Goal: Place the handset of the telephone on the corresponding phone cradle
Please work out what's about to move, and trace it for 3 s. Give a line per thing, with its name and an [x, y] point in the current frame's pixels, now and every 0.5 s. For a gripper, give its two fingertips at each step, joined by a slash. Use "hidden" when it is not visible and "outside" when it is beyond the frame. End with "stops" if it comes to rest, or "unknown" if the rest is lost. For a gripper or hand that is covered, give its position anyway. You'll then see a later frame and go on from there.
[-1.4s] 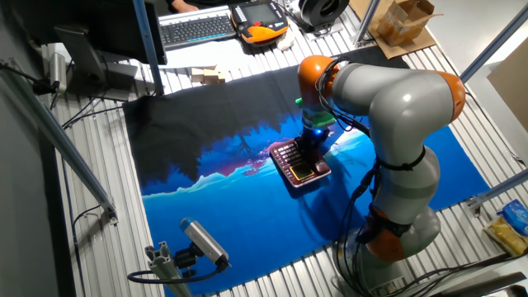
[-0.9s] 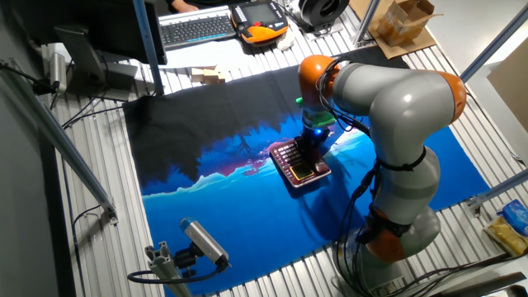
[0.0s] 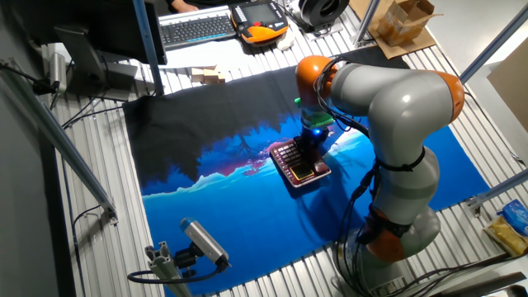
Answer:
gripper: [304, 151]/[314, 147] [304, 150]/[314, 147] [303, 150]/[314, 147] [302, 150]/[317, 145] [305, 146]/[320, 141] [316, 139]/[323, 137] [328, 140]/[328, 140]

